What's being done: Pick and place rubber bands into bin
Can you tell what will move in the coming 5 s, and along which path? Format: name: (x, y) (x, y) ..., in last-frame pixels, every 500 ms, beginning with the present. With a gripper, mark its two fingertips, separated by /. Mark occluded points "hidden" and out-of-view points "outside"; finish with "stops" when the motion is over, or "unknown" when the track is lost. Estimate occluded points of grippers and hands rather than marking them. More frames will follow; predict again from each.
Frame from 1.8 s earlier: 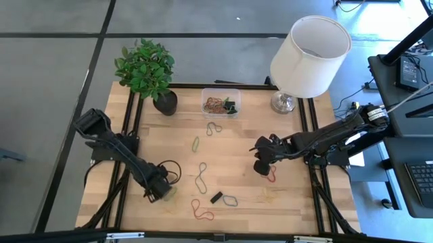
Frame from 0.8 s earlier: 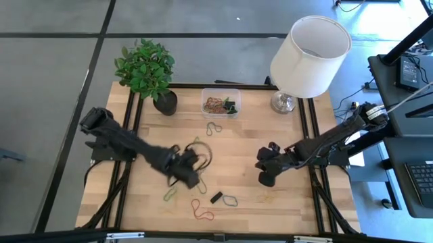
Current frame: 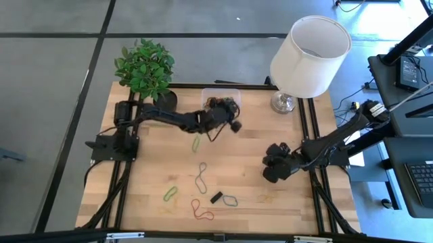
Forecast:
robot's left gripper: (237, 107)/(237, 107) (229, 94)/(230, 95) (231, 98)/(234, 102) (230, 138)/(230, 138) (206, 169)/(206, 169) (191, 177)/(191, 177) (175, 172)/(175, 172) (173, 172)/(173, 172) (182, 159)/(182, 159) (187, 143)/(187, 143) (189, 136)/(189, 136)
robot's right gripper: (263, 163)/(263, 162) (264, 149)/(265, 148) (264, 148)/(265, 147) (264, 156)/(265, 155) (258, 163)/(258, 163) (240, 187)/(240, 187) (229, 199)/(230, 194) (234, 197)/(235, 196) (234, 182)/(234, 182) (216, 127)/(216, 127) (216, 101)/(216, 101)

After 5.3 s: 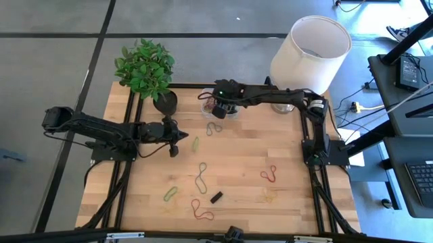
red rubber band: (269, 174) (269, 174) (269, 174) (269, 174) (269, 174) hidden hidden (218, 103) hidden (215, 103) (215, 103)
robot's left gripper: (189, 135)/(189, 135) (189, 135)/(189, 135) (189, 139)/(189, 139) (189, 142)/(189, 142) (189, 142)/(189, 142) (189, 142)/(189, 142) (189, 142)/(189, 142) (189, 141)/(189, 142) (189, 138)/(189, 138) (189, 141)/(189, 141) (185, 158)/(185, 158)
robot's right gripper: (218, 100)/(219, 97) (227, 108)/(229, 105) (245, 134)/(247, 132) (263, 158)/(271, 154) (269, 177)/(280, 173) (273, 179)/(275, 178) (246, 153)/(246, 153) (216, 103)/(216, 103) (220, 102)/(220, 102) (220, 103)/(225, 99) (223, 125)/(225, 122)

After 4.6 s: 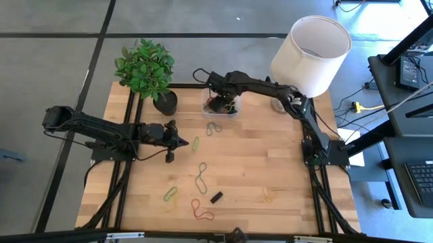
light green rubber band: (196, 144) (196, 144) (196, 144) hidden hidden hidden hidden hidden hidden hidden (228, 108)
robot's left gripper: (189, 144)/(189, 144) (185, 158)/(185, 158) (185, 155)/(185, 155) (197, 152)/(198, 153) (196, 145)/(201, 151) (192, 147)/(197, 151) (217, 140)/(217, 140) (232, 116)/(232, 116) (230, 104)/(231, 104) (228, 100)/(228, 100) (223, 102)/(225, 104)
robot's right gripper: (221, 104)/(226, 99) (225, 132)/(228, 129) (249, 158)/(249, 158) (272, 162)/(272, 162) (275, 162)/(275, 161) (275, 162)/(275, 161) (271, 157)/(271, 157) stops

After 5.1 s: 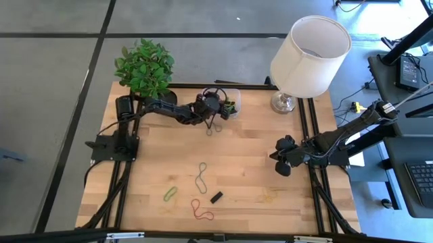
robot's left gripper: (220, 99)/(224, 101) (233, 105)/(235, 107) (223, 133)/(223, 133) (213, 145)/(215, 149) (203, 165)/(203, 166) (183, 179)/(183, 179) (170, 180)/(170, 180) (170, 180)/(170, 180) (172, 179)/(172, 179) (183, 164)/(183, 164) (188, 151)/(188, 151)
robot's right gripper: (270, 157)/(270, 157) (270, 157)/(270, 157) (269, 157)/(269, 157) (269, 158)/(269, 157) (263, 162)/(263, 162) (257, 171)/(257, 171) (271, 187)/(274, 185) (269, 191)/(272, 189) (258, 184)/(258, 184) (225, 137)/(225, 136) (215, 98)/(215, 98)

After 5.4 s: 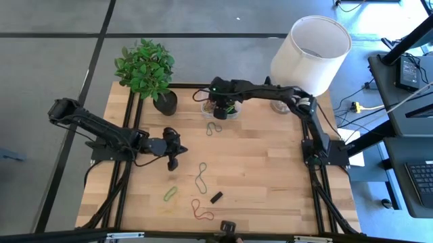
robot's left gripper: (188, 150)/(188, 150) (188, 150)/(188, 150) (181, 164)/(181, 164) (177, 177)/(177, 178) (176, 170)/(179, 176) (172, 185)/(175, 189) (171, 189)/(173, 191) (179, 183)/(179, 183) (193, 171)/(193, 172) (182, 173)/(186, 179) (177, 181)/(183, 189)
robot's right gripper: (218, 103)/(218, 102) (219, 101)/(221, 95) (229, 130)/(229, 129) (246, 165)/(246, 165) (254, 177)/(254, 177) (260, 182)/(260, 181) stops

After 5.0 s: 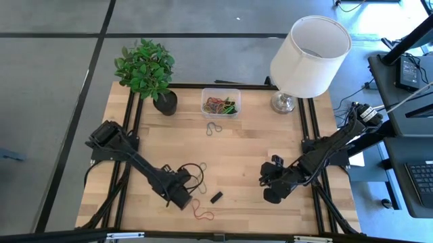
green rubber band: hidden hidden (183, 188) hidden hidden hidden hidden (223, 108) stops
robot's left gripper: (177, 181)/(183, 189) (178, 186)/(179, 187) (203, 165)/(203, 165) (229, 112)/(229, 112) (225, 103)/(225, 103) (221, 98)/(224, 101) (228, 107)/(229, 109) (212, 147)/(212, 147) (192, 153)/(192, 153) (182, 144)/(182, 144) (178, 140)/(178, 140)
robot's right gripper: (260, 181)/(260, 181) (259, 182)/(259, 181) (261, 178)/(261, 178) (261, 166)/(261, 166) (259, 157)/(259, 157) (258, 155)/(259, 154) (260, 151)/(260, 150) (242, 150)/(242, 150) (230, 149)/(231, 148) (222, 142)/(228, 136) (217, 136)/(223, 130)

